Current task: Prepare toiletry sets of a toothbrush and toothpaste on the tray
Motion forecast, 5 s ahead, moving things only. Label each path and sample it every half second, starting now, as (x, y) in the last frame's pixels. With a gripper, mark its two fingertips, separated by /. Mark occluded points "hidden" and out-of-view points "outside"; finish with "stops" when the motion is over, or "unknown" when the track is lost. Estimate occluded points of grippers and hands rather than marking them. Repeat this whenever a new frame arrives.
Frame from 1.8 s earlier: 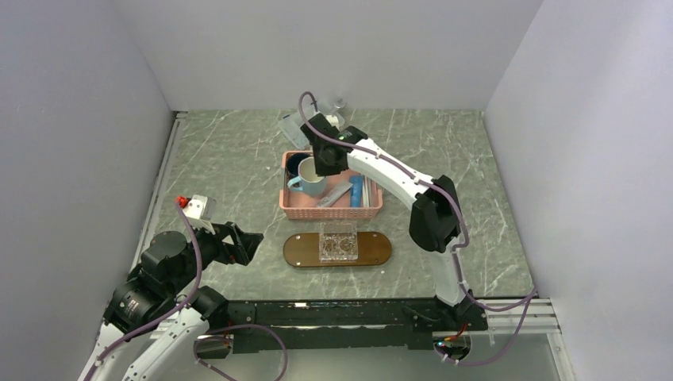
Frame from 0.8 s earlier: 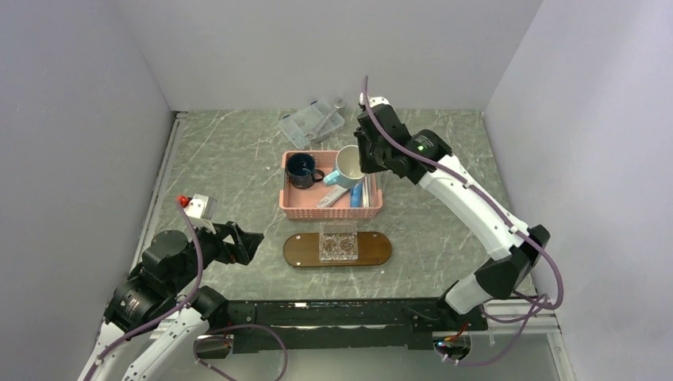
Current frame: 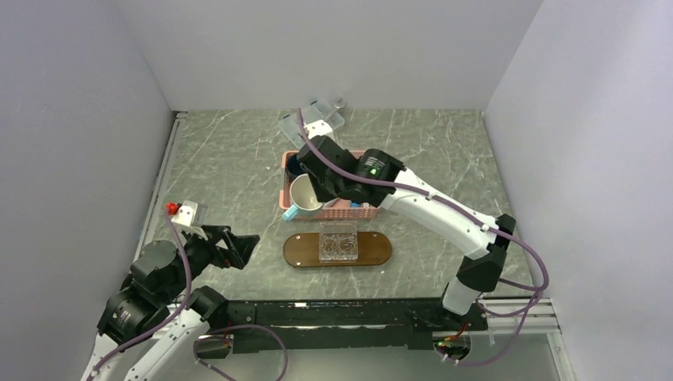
light blue mug: (305, 197) (284, 223) (282, 237) (291, 245) (296, 245) (296, 243) stops
robot's right gripper: (318, 188)/(322, 187) (300, 210)/(304, 208) (297, 222)/(301, 220) (305, 233)/(308, 232) (309, 234)/(312, 233) (310, 233)/(313, 232) (309, 233)/(312, 232) (304, 231)/(312, 229) (300, 222)/(309, 219) (305, 193)/(315, 191) (304, 172)/(314, 168)

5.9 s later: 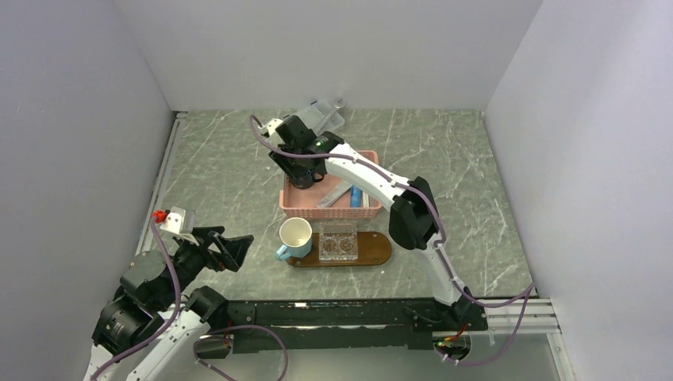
dark blue mug: (302, 173) (302, 173) (302, 173) (304, 173) (310, 169) (326, 164) (356, 174) (386, 203) (394, 232) (391, 244) hidden
robot's right gripper: (289, 175)/(297, 168) (290, 179)/(297, 171) (291, 181)/(298, 173) (295, 178)/(295, 178) (300, 178)/(300, 177) (314, 159)/(314, 158) (345, 167)/(346, 166) (377, 201)/(378, 201) (383, 228)/(384, 228) (376, 247)/(376, 246) (372, 252)/(373, 252)

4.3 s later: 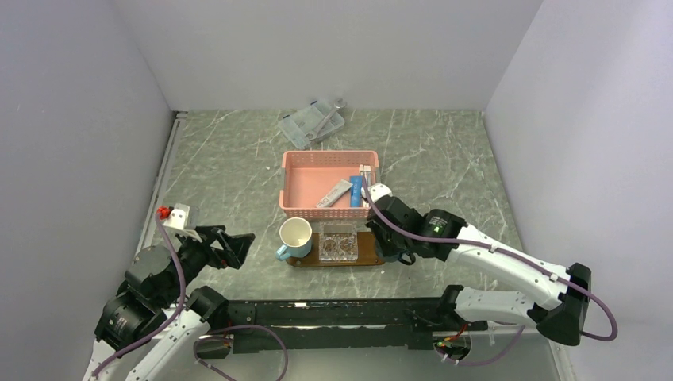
robot's left gripper: (224, 226)/(253, 233) (224, 226)/(252, 233) (224, 226)/(253, 233) (224, 226)/(253, 233) (224, 226)/(253, 233) (224, 226)/(253, 233) (224, 226)/(253, 233) (226, 225)/(255, 232) (234, 225)/(263, 232) stops
robot's right gripper: (378, 243)/(379, 243) (373, 252)/(374, 251) (367, 248)/(368, 248) (363, 240)/(364, 239) (365, 244)/(366, 243) (362, 244)/(368, 241) (362, 235)/(368, 231) (361, 207)/(369, 203) (351, 190)/(361, 186) (347, 190)/(360, 187) (346, 191)/(362, 189)

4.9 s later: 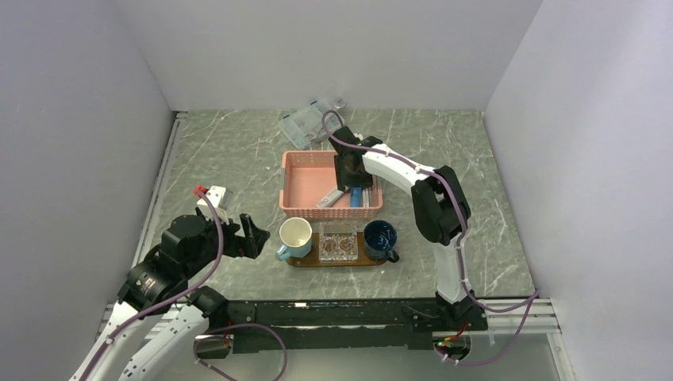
blue toothpaste tube: (356, 192) (356, 192) (354, 191) (351, 182) (346, 152) (328, 150) (305, 163) (285, 178) (266, 194) (262, 196) (265, 199)
robot's left gripper: (239, 226)/(268, 232) (239, 226)/(268, 232) (239, 225)/(268, 232) (239, 226)/(268, 232) (244, 222)/(272, 229) (260, 215)/(283, 224) (275, 212)/(286, 230) (278, 209)/(282, 231) (277, 203)/(277, 227) (277, 208)/(277, 220) (279, 211)/(279, 218)
robot's right gripper: (346, 190)/(362, 188) (348, 190)/(362, 190) (348, 190)/(355, 190) (345, 178)/(352, 178) (342, 144)/(349, 144) (320, 141)/(326, 140) (298, 149)/(302, 148) (277, 164)/(278, 162) (257, 183)/(258, 181) stops

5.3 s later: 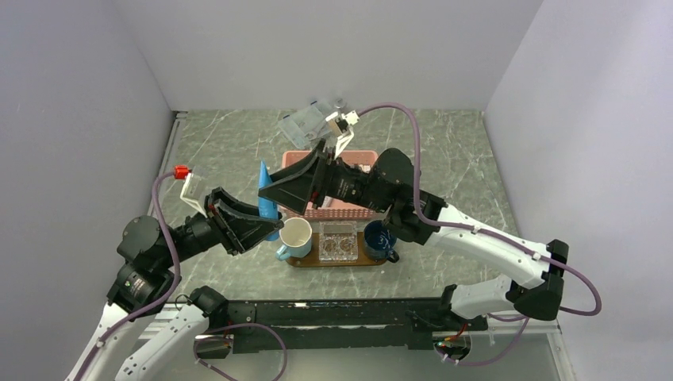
blue toothpaste tube: (268, 202) (270, 210) (266, 217) (269, 223) (271, 225) (270, 224) (270, 223) (270, 222) (270, 222) (276, 221) (288, 217)
robot's left gripper: (280, 214)/(282, 220) (272, 228)/(278, 234) (261, 235)/(267, 243) (260, 235)/(267, 243) (262, 237)/(269, 245) (259, 237)/(265, 245) (258, 238)/(264, 246) (257, 239)/(263, 248) (258, 240)/(264, 249) (258, 240)/(265, 249) (261, 227)/(280, 255)
robot's right gripper: (259, 189)/(268, 177) (277, 168)/(298, 156) (277, 194)/(298, 185) (273, 207)/(290, 202) (270, 210)/(278, 208) (274, 215)/(280, 214) (280, 213)/(286, 213) (278, 213)/(282, 212) (277, 214)/(280, 214) (278, 214)/(278, 214) (287, 213)/(287, 213)

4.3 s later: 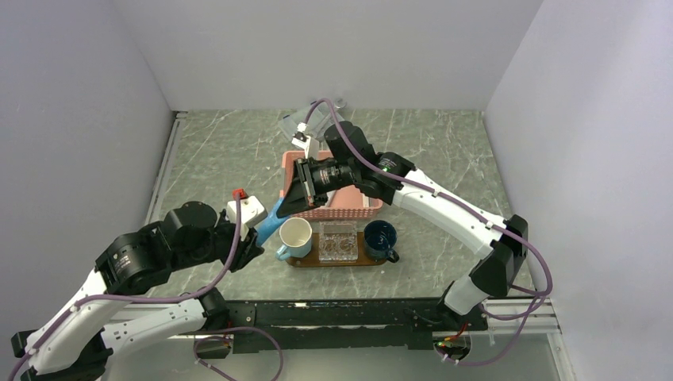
blue toothpaste tube: (270, 222) (282, 219) (294, 215) (325, 205) (342, 208) (343, 213) (341, 214) (342, 220) (346, 230) (346, 234) (346, 236)
robot's left gripper: (258, 240)/(264, 249) (259, 237)/(269, 251) (264, 223)/(285, 251) (255, 216)/(282, 238) (239, 212)/(270, 225) (238, 215)/(268, 225) (242, 216)/(271, 228) stops
robot's right gripper: (278, 214)/(278, 214) (280, 214)/(280, 214) (300, 207)/(301, 207) (340, 194)/(340, 194) (345, 202)/(345, 202) (344, 208)/(345, 208) (342, 207)/(343, 207) (343, 212)/(343, 211) (345, 220)/(345, 220) stops

